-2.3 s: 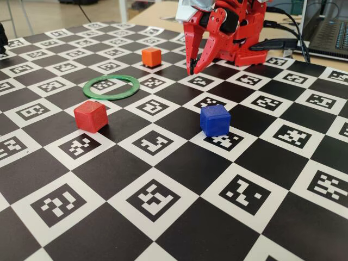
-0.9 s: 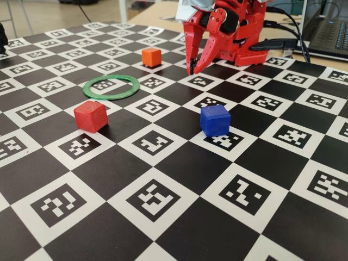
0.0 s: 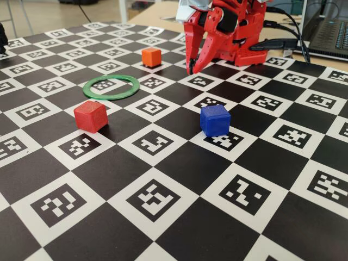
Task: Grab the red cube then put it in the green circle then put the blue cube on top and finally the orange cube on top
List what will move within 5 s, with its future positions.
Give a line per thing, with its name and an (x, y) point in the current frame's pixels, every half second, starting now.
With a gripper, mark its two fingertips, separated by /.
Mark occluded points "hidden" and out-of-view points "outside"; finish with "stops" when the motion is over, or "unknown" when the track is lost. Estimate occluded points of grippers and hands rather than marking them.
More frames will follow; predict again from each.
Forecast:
red robot gripper: (195, 73)/(189, 74) (179, 33)/(176, 33) (170, 10)/(168, 9) outside (105, 23)/(117, 21) (68, 78)/(115, 66) (54, 114)/(114, 96) (57, 134)/(114, 113) (56, 136)/(113, 116) (52, 135)/(110, 115) (51, 134)/(107, 112)

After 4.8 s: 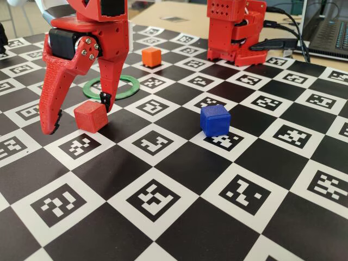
red cube: (91, 116) (91, 116) (90, 117) (94, 115) (99, 91) (112, 22) (117, 13) (115, 31) (112, 44) (108, 58) (108, 67)
red robot gripper: (49, 134)/(107, 112) (54, 135)/(107, 111) (54, 135)/(102, 113) (85, 129)/(105, 114) (89, 105)/(110, 91) (101, 32)/(123, 25) (106, 21)/(128, 17) (103, 40)/(126, 35) (101, 53)/(122, 48) (98, 66)/(118, 60) (97, 76)/(118, 69)

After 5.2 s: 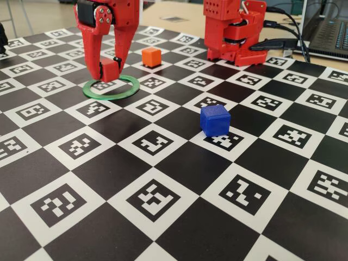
red cube: (108, 70) (111, 77) stops
red robot gripper: (97, 79)/(117, 73) (101, 86)/(121, 79) (101, 88)/(121, 80) (101, 88)/(121, 81) (101, 89)/(121, 81) (86, 90)/(124, 82) (68, 34)/(116, 39) (123, 35)/(172, 36) (178, 35)/(227, 33) (203, 81)/(247, 67) (195, 121)/(238, 101)

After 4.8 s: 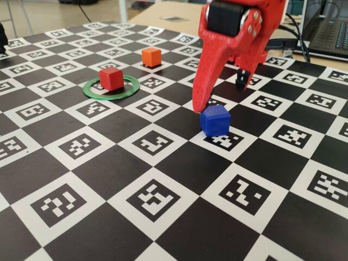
blue cube: (215, 121) (215, 121) (215, 121) (215, 121) (215, 121) (215, 121) (215, 121) (216, 106) (217, 91) (197, 72) (163, 51)
red robot gripper: (198, 113)/(240, 91) (191, 134)/(234, 115) (183, 133)/(230, 115) (173, 131)/(233, 120) (169, 132)/(233, 123) (168, 133)/(232, 125) (166, 134)/(232, 128) (181, 121)/(230, 111) (197, 108)/(228, 94) (183, 89)/(207, 75) (150, 66)/(173, 55)

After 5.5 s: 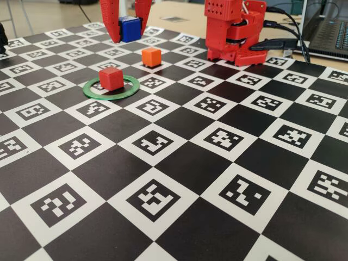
blue cube: (129, 29) (121, 34) (112, 38) (103, 43) (99, 44) (101, 49) (107, 53) (111, 56) (111, 58) stops
red robot gripper: (117, 43)/(139, 34) (108, 47)/(130, 39) (99, 51)/(122, 44) (90, 55)/(113, 48) (86, 55)/(110, 50) (88, 60)/(112, 54) (95, 64)/(117, 58) (100, 68)/(122, 61) (100, 70)/(122, 62) stops

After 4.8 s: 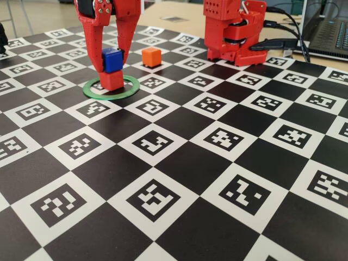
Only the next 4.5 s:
red robot gripper: (101, 72)/(121, 64) (99, 73)/(121, 65) (94, 74)/(121, 66) (90, 76)/(125, 65) (85, 43)/(130, 39) (88, 13)/(135, 16) (104, 19)/(146, 18) (123, 33)/(158, 27) (127, 47)/(161, 41) (130, 60)/(164, 54)

